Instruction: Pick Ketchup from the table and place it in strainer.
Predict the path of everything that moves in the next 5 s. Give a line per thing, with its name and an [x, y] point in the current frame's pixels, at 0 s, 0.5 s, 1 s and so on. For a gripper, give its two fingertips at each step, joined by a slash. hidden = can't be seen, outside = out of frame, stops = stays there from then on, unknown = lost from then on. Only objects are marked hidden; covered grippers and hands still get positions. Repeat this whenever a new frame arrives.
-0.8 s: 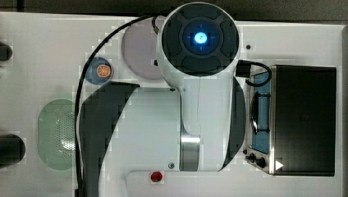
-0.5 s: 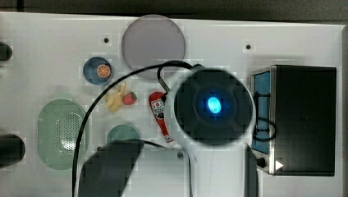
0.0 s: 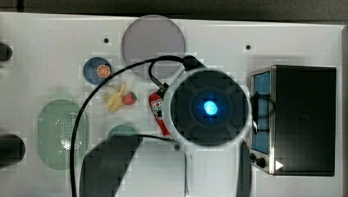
red ketchup bottle: [160, 114] hidden hidden [160, 114] hidden hidden hidden [125, 106] [110, 113] [92, 121] [74, 129]
gripper: [201, 123]/[172, 99] [181, 108]/[153, 105] [177, 103]/[152, 107] [176, 102]/[153, 106] [173, 113]/[152, 117] [170, 110]/[155, 113] [171, 104]/[153, 108] [139, 87]/[116, 92] [74, 121]/[52, 123] [55, 131]/[35, 131] [73, 124]/[47, 123]

